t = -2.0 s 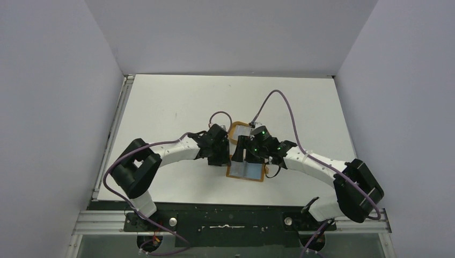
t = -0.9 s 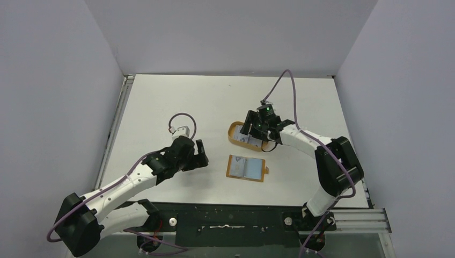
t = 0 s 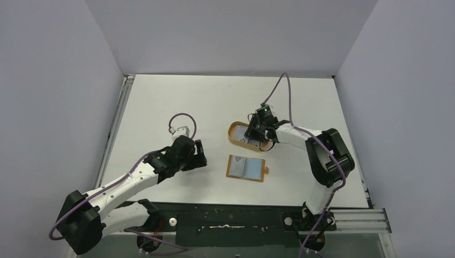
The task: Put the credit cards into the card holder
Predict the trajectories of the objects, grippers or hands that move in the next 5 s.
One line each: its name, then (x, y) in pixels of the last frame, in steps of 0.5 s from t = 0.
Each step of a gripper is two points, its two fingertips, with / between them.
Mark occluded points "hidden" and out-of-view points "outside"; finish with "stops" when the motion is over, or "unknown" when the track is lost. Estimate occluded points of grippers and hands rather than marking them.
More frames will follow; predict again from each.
grey credit card: (254, 140) (254, 140) (254, 140) (254, 140) (254, 140) (254, 140) (252, 137) (256, 121) (252, 122) (270, 158) (268, 170)
robot's left gripper: (186, 164)/(205, 160) (187, 164)/(205, 160) (187, 164)/(206, 160) (188, 165)/(206, 161) (188, 165)/(206, 161) (188, 165)/(206, 161) (188, 165)/(206, 161) (184, 156)/(203, 151) (185, 151)/(205, 144) (213, 158)/(232, 160) (234, 158)/(253, 165)
robot's right gripper: (246, 135)/(251, 137) (243, 133)/(254, 137) (243, 133)/(251, 135) (248, 135)/(253, 137) (250, 136)/(253, 137) (250, 136)/(252, 137) (250, 134)/(251, 135) (261, 119)/(262, 120) (258, 120)/(258, 121) (272, 154)/(273, 155) (272, 170)/(273, 170)

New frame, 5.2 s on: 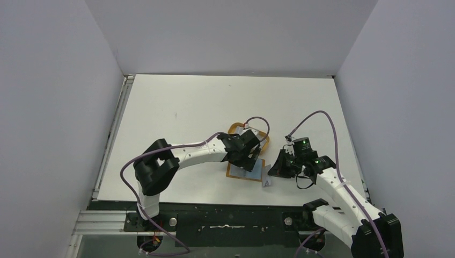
grey credit card: (267, 175) (266, 174) (265, 173) (264, 172) (265, 167) (264, 164) (264, 158) (264, 159) (259, 170) stops
robot's right gripper: (269, 173)/(270, 174) (270, 173)/(271, 173) (270, 172)/(271, 172) (265, 170)/(266, 170) (268, 165)/(269, 165) (267, 162)/(268, 162) (267, 155)/(268, 156) (266, 156)/(267, 157) (261, 168)/(262, 168) stops

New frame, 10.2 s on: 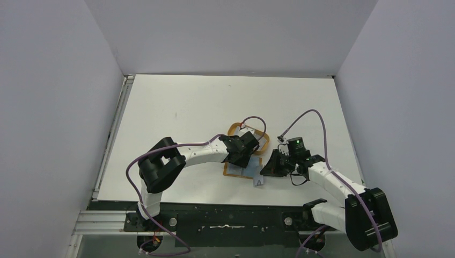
grey credit card: (259, 176) (255, 173) (250, 170) (244, 167) (241, 165) (242, 161) (242, 166) stops
robot's left gripper: (231, 159)/(242, 163) (224, 160)/(236, 164) (220, 158)/(236, 162) (215, 160)/(231, 160) (213, 159)/(228, 157) (206, 160)/(219, 158) (204, 165)/(215, 164) (206, 165)/(216, 164) stops
robot's right gripper: (261, 173)/(262, 173) (257, 171)/(258, 171) (252, 168)/(253, 168) (245, 165)/(245, 165) (238, 164)/(239, 164) (244, 158)/(245, 158) (245, 164)/(246, 165) stops

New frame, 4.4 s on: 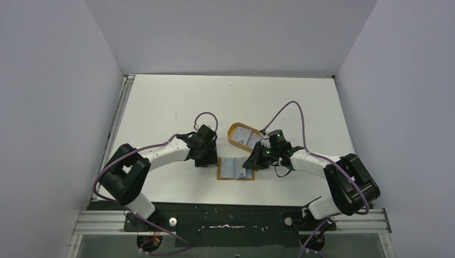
grey credit card: (241, 168) (240, 167) (239, 167) (237, 167) (236, 167) (234, 167) (231, 167) stops
robot's left gripper: (207, 165)/(217, 164) (209, 165)/(218, 164) (209, 165)/(218, 164) (210, 165)/(219, 163) (212, 165)/(221, 163) (215, 165)/(222, 163) (217, 165)/(221, 164) (217, 166)/(222, 164) (216, 166)/(224, 163) (210, 166)/(223, 161) (204, 167)/(218, 162)
robot's right gripper: (243, 166)/(244, 166) (242, 165)/(242, 165) (241, 165)/(241, 165) (239, 165)/(240, 165) (238, 164)/(239, 165) (236, 164)/(237, 164) (232, 164)/(233, 164) (230, 164)/(234, 166) (225, 164)/(232, 165) (224, 164)/(236, 165) (233, 156)/(247, 157)

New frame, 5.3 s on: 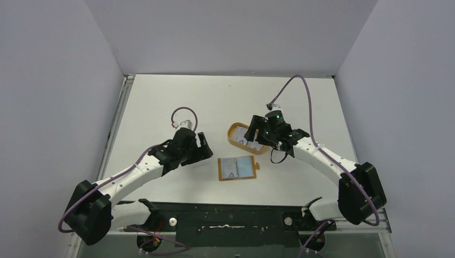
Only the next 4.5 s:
grey credit card: (256, 141) (256, 141) (256, 141) (255, 141) (254, 139) (252, 136) (254, 131) (257, 137) (264, 169) (266, 169)
robot's left gripper: (195, 158)/(212, 153) (190, 160)/(209, 154) (190, 162)/(209, 156) (191, 163)/(209, 157) (191, 163)/(209, 158) (191, 163)/(209, 158) (190, 162)/(208, 156) (192, 159)/(212, 154) (227, 155)/(247, 162) (224, 156)/(244, 164)
robot's right gripper: (245, 136)/(260, 140) (243, 136)/(254, 141) (243, 134)/(250, 138) (246, 135)/(250, 138) (251, 136)/(253, 138) (253, 131)/(254, 132) (261, 121)/(261, 122) (260, 133)/(261, 134) (267, 167)/(268, 168) (268, 165)/(269, 165)

